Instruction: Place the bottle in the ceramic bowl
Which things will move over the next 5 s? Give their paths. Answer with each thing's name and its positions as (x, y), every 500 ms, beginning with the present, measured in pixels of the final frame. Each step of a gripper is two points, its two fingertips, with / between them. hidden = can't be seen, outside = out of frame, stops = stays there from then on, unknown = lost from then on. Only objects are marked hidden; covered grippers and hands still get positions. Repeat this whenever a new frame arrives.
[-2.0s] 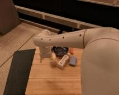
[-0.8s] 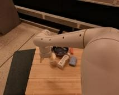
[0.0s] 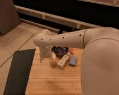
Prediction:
small white bottle: (64, 61) (64, 61) (64, 61) (64, 61) (64, 61) (64, 61) (64, 61) (64, 61) (64, 61) (64, 60) (64, 58)
robot's right gripper: (42, 63)/(53, 61) (44, 54)/(55, 52) (49, 44)/(61, 44) (50, 46)/(62, 46) (60, 52)/(71, 55) (60, 55)/(70, 58) (60, 57)/(69, 60) (58, 59)/(67, 61) (59, 62)/(67, 63) (62, 62)/(64, 63) (64, 59)/(65, 59)

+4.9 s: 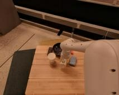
small white bottle: (65, 59) (63, 53) (61, 47) (60, 45) (60, 44) (61, 42) (62, 41) (62, 43) (62, 45) (62, 47) (62, 47)
robot's right gripper: (64, 61)/(65, 61) (62, 52)/(63, 52) (58, 45)/(59, 45) (58, 45)/(59, 45) (60, 44)/(61, 44) (61, 39)/(62, 39) (61, 42)/(62, 42) (60, 43)/(61, 43) (61, 47)/(61, 47) (60, 49)/(62, 48) (60, 49)/(62, 48)

